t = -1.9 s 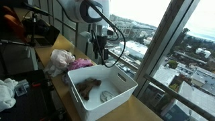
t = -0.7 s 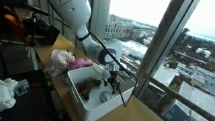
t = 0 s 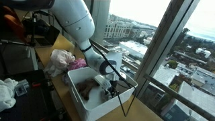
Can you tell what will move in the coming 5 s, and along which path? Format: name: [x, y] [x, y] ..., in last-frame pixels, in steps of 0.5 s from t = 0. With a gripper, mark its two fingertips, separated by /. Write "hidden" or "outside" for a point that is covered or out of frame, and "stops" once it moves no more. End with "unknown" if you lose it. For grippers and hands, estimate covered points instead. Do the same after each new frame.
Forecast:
small white sock: [107, 96] [114, 91] [117, 73] [101, 53] [83, 51] [78, 56] [79, 58] hidden hidden hidden hidden
gripper: [112, 102]/[106, 96] [115, 95]/[113, 93] [121, 73]/[121, 73] [101, 50]/[100, 49] [81, 48]/[81, 48] [82, 54]/[79, 51] [101, 59]/[94, 55] [97, 76]/[91, 69] [87, 83]/[82, 75] [88, 88]/[83, 79] [86, 95]/[83, 85]

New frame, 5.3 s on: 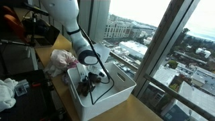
brown plush animal: [87, 85] [97, 81] [106, 77] [100, 54] [81, 42] [72, 54] [76, 61] [75, 60] [75, 60] [75, 60] [74, 63]
gripper: [87, 93]/[84, 86] [93, 90]/[92, 88] [105, 80]/[104, 78] [101, 50]/[100, 49] [78, 38]/[76, 37] [73, 54]/[71, 53] [77, 62]/[74, 60] [85, 50]/[78, 47] [84, 50]/[76, 47] [77, 59]/[69, 56] [78, 61]/[73, 59]

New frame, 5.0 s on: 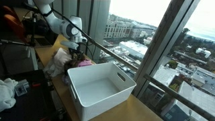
brown plush animal: [74, 63] [77, 63] [80, 62] [96, 53] [104, 69] [106, 85] stops
gripper: [78, 61]/[73, 59] [80, 62]/[79, 62] [85, 59]/[84, 58] [101, 48]/[100, 47] [110, 63]/[109, 62] [109, 62]/[102, 59] [99, 50]/[90, 46] [89, 54]/[81, 51] [84, 62]/[75, 59] [82, 74]/[74, 71] [82, 74]/[79, 73]

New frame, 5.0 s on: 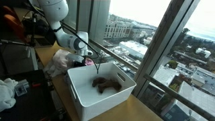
bright pink garment: [83, 66] [94, 48] [106, 30] [117, 14] [134, 10] [151, 7] [159, 5] [142, 7] [129, 17] [119, 39] [110, 62]
purple patterned garment: [73, 76] [86, 61] [99, 46] [112, 32] [123, 27] [134, 21] [139, 19] [130, 25] [120, 36] [113, 57] [105, 78]
red plush toy with green leaves: hidden hidden hidden hidden hidden hidden [119, 75] [116, 81] [114, 85] [115, 86] [115, 87]
gripper: [82, 74]/[79, 73] [90, 63]/[90, 63] [101, 43]/[101, 43] [119, 16]/[119, 16] outside outside outside outside [125, 21]/[125, 21] [121, 54]/[121, 54] [110, 62]/[110, 62]

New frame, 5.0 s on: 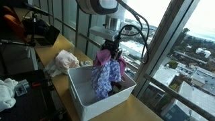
white plastic basket: [100, 89] [100, 89] [100, 89] [100, 89] [100, 89] [100, 89] [100, 89] [100, 89] [100, 89] [101, 91] [105, 94]
bright pink garment: [110, 62] [108, 68] [104, 80] [102, 83] [102, 83] [102, 83] [102, 83] [102, 83] [102, 83] [103, 85] [105, 87]
purple patterned garment: [105, 78] [102, 84] [99, 91] [99, 92] [99, 92] [99, 92] [99, 92] [99, 92] [99, 92] [100, 95] [103, 99]
red plush toy with green leaves: [115, 87] [115, 88] [116, 89] [116, 89] [116, 89] [116, 89] [116, 89] [116, 89] [116, 89] [117, 92] [119, 98]
pale pink garment: [67, 61] [67, 61] [67, 61] [67, 61] [67, 61] [66, 61] [67, 62] [69, 65] [72, 69] [79, 68] [88, 62]
white lace cloth: [54, 69] [54, 69] [54, 69] [54, 69] [54, 69] [54, 69] [55, 69] [59, 71] [62, 73] [69, 73] [79, 69]
gripper: [110, 62]/[110, 62] [104, 71]/[104, 71] [110, 69]/[105, 66] [112, 45]/[101, 42] [87, 45]/[77, 43] [71, 52]/[62, 49] [63, 58]/[54, 55] [65, 68]/[58, 64] [69, 74]/[65, 71] [80, 79]/[78, 78] [85, 70]/[85, 70]

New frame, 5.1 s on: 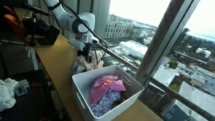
pale pink garment: [91, 61] [100, 37] [126, 19] [143, 16] [151, 13] [147, 21] [123, 51] [111, 80] [107, 98] [107, 101] [110, 97]
white lace cloth: [82, 68] [91, 49] [115, 35] [127, 34] [134, 31] [131, 38] [108, 63] [94, 87] [92, 104] [93, 106] [92, 102]
dark navy garment: [80, 74] [87, 61] [105, 52] [115, 51] [121, 49] [120, 58] [102, 76] [93, 89] [88, 88] [88, 87] [89, 83]
gripper: [84, 65]/[83, 64] [91, 43]/[90, 43] [117, 29]/[115, 29] [131, 27]/[130, 27] [138, 23]/[136, 22] [139, 24]/[138, 24] [113, 55]/[112, 54] [101, 81]/[100, 81] [96, 115]/[95, 114] [97, 113]/[94, 110] [114, 90]/[105, 85]

